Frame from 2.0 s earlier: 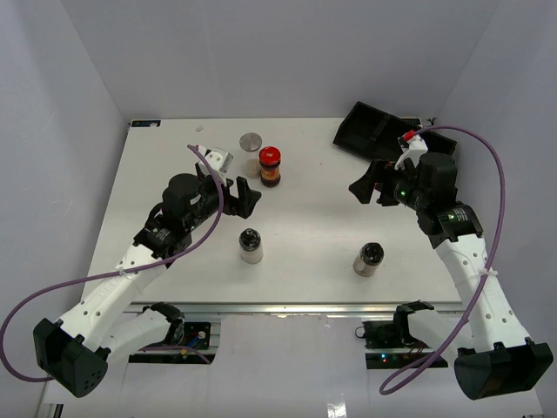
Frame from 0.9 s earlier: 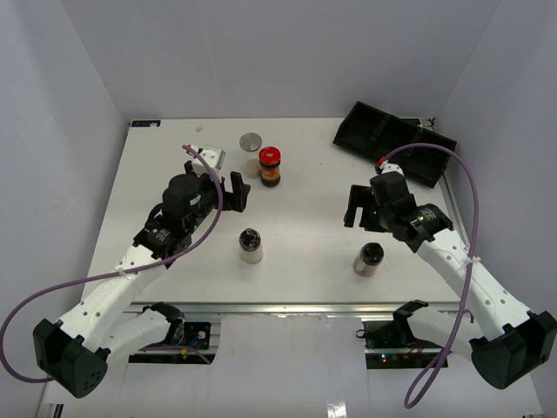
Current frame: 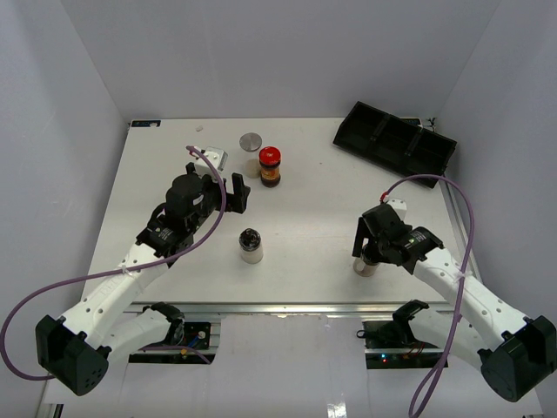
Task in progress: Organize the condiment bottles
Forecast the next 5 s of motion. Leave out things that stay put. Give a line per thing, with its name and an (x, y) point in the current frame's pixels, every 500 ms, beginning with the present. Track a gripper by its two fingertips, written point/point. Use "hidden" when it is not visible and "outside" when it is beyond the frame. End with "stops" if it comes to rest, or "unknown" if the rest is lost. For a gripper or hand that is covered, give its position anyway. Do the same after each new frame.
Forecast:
black-capped bottle of brown spice: (368, 259) (368, 259) (356, 216) (394, 134) (430, 125) (437, 132) (433, 136) (430, 141) (428, 145) stops
robot's right gripper: (359, 250)/(388, 255) (358, 252)/(385, 256) (350, 218)/(373, 220) (375, 121)/(397, 126) (436, 112)/(457, 120) (431, 126)/(451, 133) (427, 130)/(446, 137) (424, 134)/(442, 141) (420, 137)/(442, 146) (422, 132)/(446, 142) (348, 139)/(377, 139)

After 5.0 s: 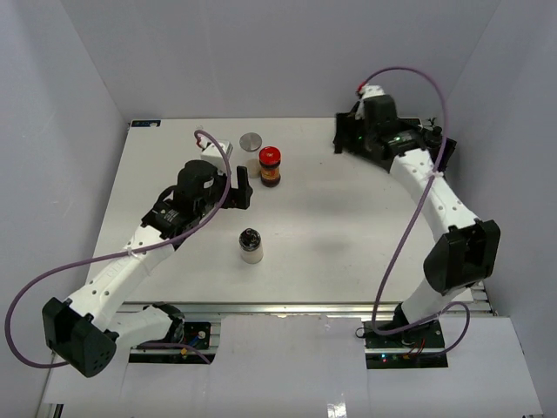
black-capped bottle of white powder: (251, 246) (251, 246) (251, 246) (251, 246) (251, 246) (251, 246) (332, 191) (413, 165) (432, 148) (427, 148) (426, 154)
robot's left gripper: (223, 184)/(251, 189) (185, 161)/(215, 156) (180, 175)/(208, 167) (182, 178)/(209, 170) (184, 182)/(211, 174) (188, 184)/(215, 177) (221, 197)/(246, 196) (227, 204)/(251, 206) stops
robot's right gripper: (336, 146)/(365, 144) (260, 225)/(281, 206) (233, 243)/(252, 222) (244, 250)/(264, 229) (240, 255)/(260, 234) (247, 253)/(262, 238) (318, 194)/(340, 187) (408, 164)/(431, 169) (423, 145)/(445, 151) (419, 147)/(439, 153) (419, 154)/(440, 160)

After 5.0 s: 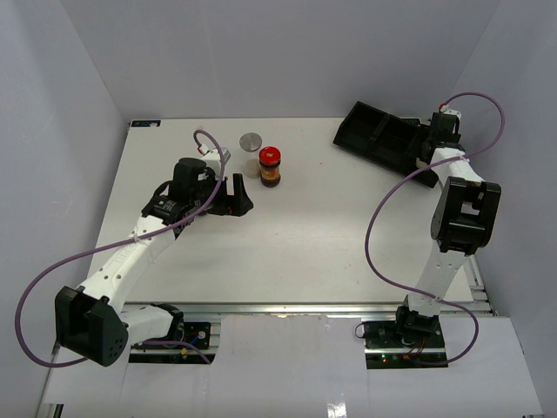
red-lidded sauce jar: (270, 166) (270, 166) (270, 166) (270, 166) (270, 166) (270, 166) (270, 166) (270, 166) (270, 166) (316, 170) (372, 135)
robot's left gripper: (229, 201)/(252, 205) (228, 201)/(252, 204) (226, 198)/(251, 201) (210, 183)/(237, 182) (190, 196)/(219, 192) (189, 205)/(218, 202) (192, 206)/(220, 202) (195, 206)/(223, 202) (195, 208)/(223, 205) (196, 207)/(224, 204) (199, 204)/(227, 202)
robot's right gripper: (419, 154)/(440, 160) (420, 149)/(443, 157) (419, 143)/(444, 151) (322, 127)/(349, 120) (265, 153)/(283, 137) (261, 160)/(277, 143) (259, 163)/(275, 145) (261, 170)/(277, 152) (261, 169)/(274, 155) (304, 173)/(320, 160) (366, 130)/(388, 125)

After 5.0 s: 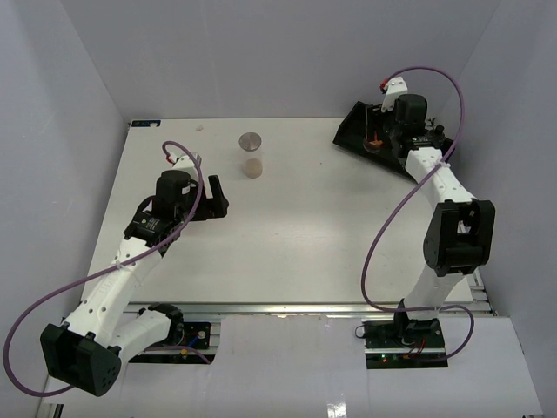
red-lidded sauce jar: (376, 132) (399, 128) stops
red-lidded sauce jar: (197, 195) hidden hidden hidden hidden hidden (197, 195) (197, 195) (197, 195) (197, 195) (209, 198)
robot's left gripper: (199, 204)/(227, 202) (205, 207)/(232, 206) (207, 205)/(233, 205) (207, 205)/(233, 205) (205, 205)/(232, 205) (197, 205)/(225, 202) (162, 187)/(190, 176) (177, 194)/(203, 185) (182, 197)/(207, 190) (186, 197)/(209, 191) (198, 198)/(221, 196)
robot's right gripper: (369, 127)/(391, 122) (392, 122)/(413, 122) (389, 114)/(410, 113) (389, 120)/(409, 119) (387, 123)/(409, 123) (391, 110)/(418, 110) (377, 75)/(408, 76) (304, 154)/(328, 141) (312, 174)/(336, 160) (312, 180)/(335, 166) (313, 182)/(336, 168)

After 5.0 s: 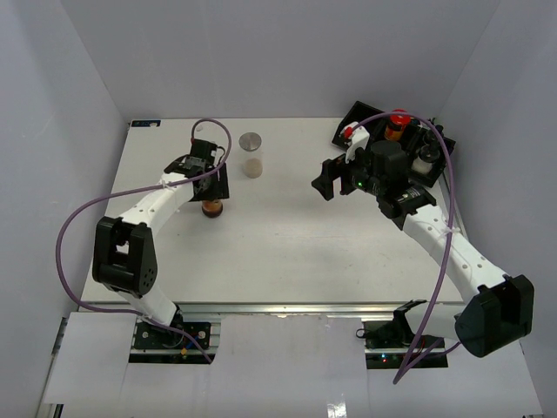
red-lidded sauce jar: (210, 198) (243, 209) (290, 198) (305, 188) (312, 184) (312, 184) (312, 184) (312, 184) (311, 184) (311, 184) (332, 178)
robot's left gripper: (201, 198)/(223, 197) (238, 205)/(260, 208) (287, 189)/(308, 194) (303, 179)/(323, 184) (301, 181)/(325, 188) (298, 157)/(324, 162) (217, 160)/(245, 156) (205, 187)/(232, 182) (207, 189)/(233, 185) stops
robot's right gripper: (313, 182)/(336, 168) (318, 180)/(342, 166) (335, 176)/(364, 165) (342, 176)/(372, 167) (341, 178)/(371, 168) (338, 179)/(366, 170) (320, 174)/(345, 166) (302, 164)/(325, 155) (297, 177)/(319, 167) (300, 185)/(318, 176) (327, 173)/(348, 168)

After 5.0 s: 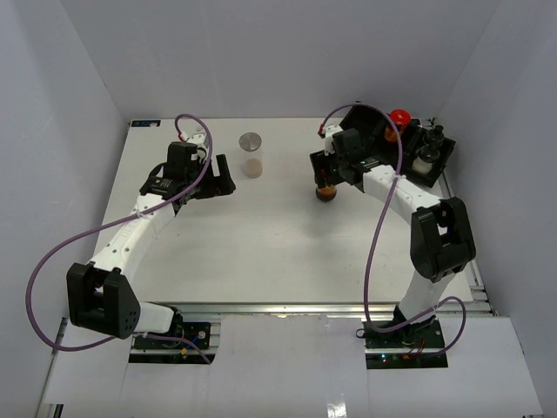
red-lidded sauce jar: (327, 180) (393, 139) stops
robot's left gripper: (208, 189)/(234, 186) (213, 190)/(238, 187) (213, 189)/(238, 186) (213, 188)/(238, 186) (212, 188)/(238, 186) (212, 188)/(237, 185) (206, 174)/(231, 170) (200, 191)/(226, 187) stops
robot's right gripper: (317, 179)/(337, 172) (384, 136)/(406, 136) (383, 129)/(404, 130) (386, 132)/(407, 134) (385, 130)/(406, 132) (387, 125)/(411, 127) (323, 113)/(349, 105) (255, 133)/(274, 118) (241, 150)/(257, 134) stops

